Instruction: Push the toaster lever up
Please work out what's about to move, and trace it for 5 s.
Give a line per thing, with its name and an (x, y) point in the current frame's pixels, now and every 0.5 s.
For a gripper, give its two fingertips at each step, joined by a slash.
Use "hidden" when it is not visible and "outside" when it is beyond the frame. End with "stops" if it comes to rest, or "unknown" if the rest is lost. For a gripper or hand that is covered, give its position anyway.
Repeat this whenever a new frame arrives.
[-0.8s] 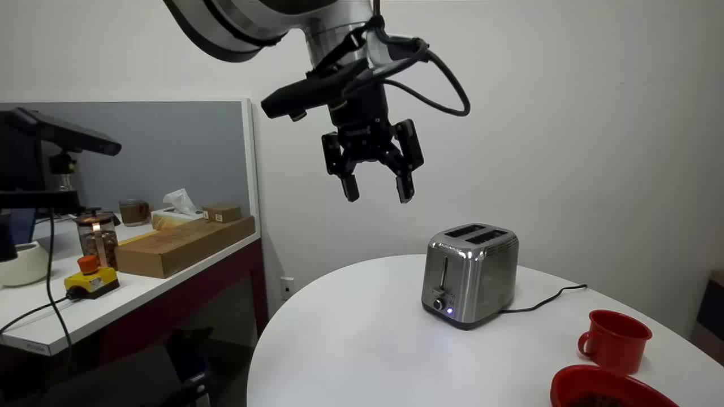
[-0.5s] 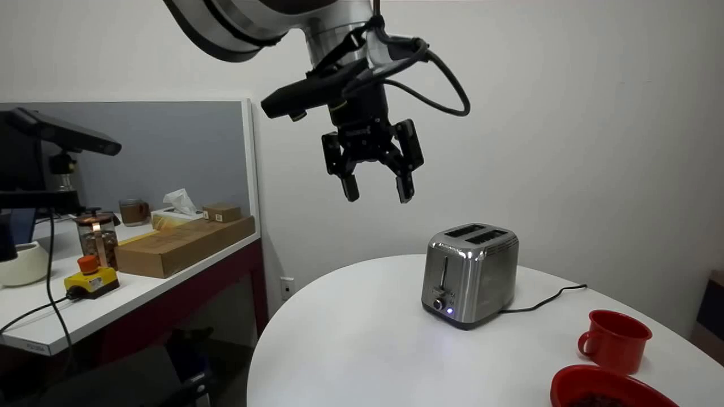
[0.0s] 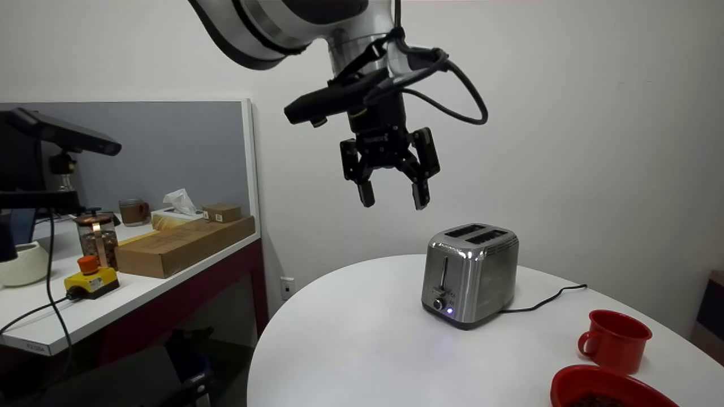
gripper: (421, 208)/(373, 206) (456, 272)/(406, 268) (477, 315)/(431, 308) (484, 343)/(442, 331) (480, 343)/(440, 329) (482, 335)/(443, 323) (481, 334)/(444, 323) (484, 330)/(446, 319) (483, 328)/(446, 316) (486, 330)/(450, 318) (464, 334)/(429, 320)

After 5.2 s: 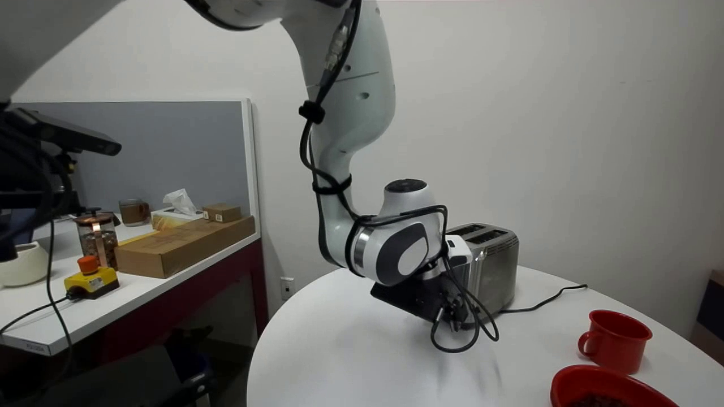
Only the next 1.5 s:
gripper: (453, 329)/(419, 314) (427, 315)/(391, 296) (425, 283)/(386, 268) (418, 246)/(376, 235)

